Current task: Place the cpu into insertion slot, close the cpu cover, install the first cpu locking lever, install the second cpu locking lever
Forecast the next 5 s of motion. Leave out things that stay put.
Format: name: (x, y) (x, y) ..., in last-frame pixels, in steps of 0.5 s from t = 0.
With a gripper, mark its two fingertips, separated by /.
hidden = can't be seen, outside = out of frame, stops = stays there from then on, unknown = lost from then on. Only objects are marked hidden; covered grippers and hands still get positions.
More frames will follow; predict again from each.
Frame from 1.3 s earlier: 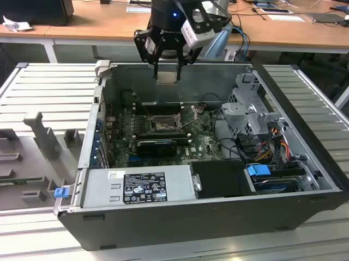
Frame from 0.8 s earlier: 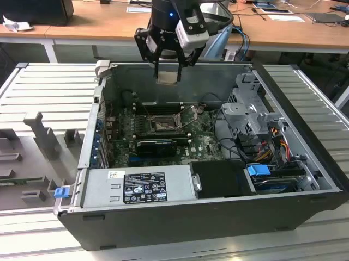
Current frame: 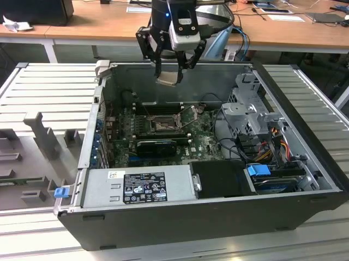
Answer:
silver square CPU: (167, 79) (168, 81) (168, 83) (168, 84) (168, 86) stops
gripper: (178, 81)/(160, 77) (178, 87)/(160, 83) (178, 88)/(161, 83) (178, 89)/(162, 83) (178, 90)/(162, 83) (178, 90)/(163, 83) (178, 90)/(163, 83) (178, 91)/(164, 83) stops

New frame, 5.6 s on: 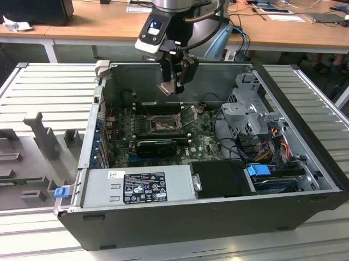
silver square CPU: (169, 88) (170, 89) (170, 91) (170, 93) (170, 96) (170, 99) (170, 101) (170, 104) (170, 106) (170, 108) (170, 110)
gripper: (178, 94)/(168, 84) (177, 96)/(170, 85) (176, 98)/(171, 87) (175, 101)/(171, 90) (175, 103)/(171, 92) (174, 105)/(172, 94) (174, 109)/(172, 97) (174, 112)/(172, 101) (173, 114)/(172, 102) (173, 117)/(171, 106) (173, 120)/(171, 109)

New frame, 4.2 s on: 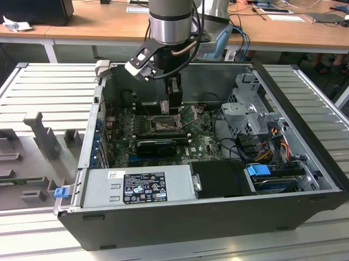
silver square CPU: (170, 107) (170, 109) (170, 110) (170, 112) (170, 114) (170, 114) stops
gripper: (173, 114)/(171, 103) (173, 118)/(171, 107) (173, 121)/(171, 109) (173, 121)/(171, 110) (173, 121)/(171, 110) stops

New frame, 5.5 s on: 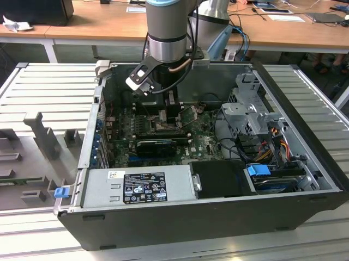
silver square CPU: (168, 116) (167, 117) (167, 117) (166, 118) (165, 119) (165, 120) stops
gripper: (171, 123)/(169, 112) (170, 123)/(169, 112) (169, 125)/(167, 114) (167, 126)/(166, 115) (167, 126)/(166, 115) (167, 127)/(166, 116) (167, 127)/(166, 116) (167, 127)/(166, 116) (167, 128)/(166, 117) stops

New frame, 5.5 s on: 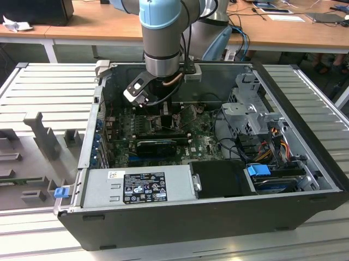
gripper: (166, 130)/(165, 120) (166, 131)/(165, 120) (166, 130)/(165, 117) (166, 130)/(165, 117) (166, 131)/(165, 118) (166, 131)/(165, 118) (166, 131)/(165, 119) (166, 131)/(165, 118) (166, 128)/(165, 116) (166, 123)/(166, 118) (166, 119)/(166, 119)

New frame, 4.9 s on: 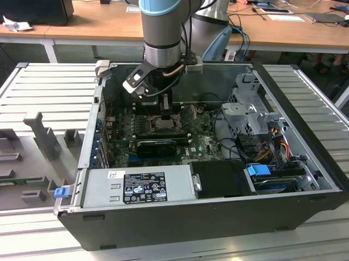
gripper: (166, 119)/(166, 119) (166, 118)/(166, 118) (167, 117)/(167, 117) (173, 117)/(173, 117) (173, 117)/(173, 117) (174, 115)/(174, 115) (175, 114)/(175, 114) (176, 113)/(176, 113) (178, 113)/(178, 113) (179, 112)/(179, 112) (182, 112)/(182, 112)

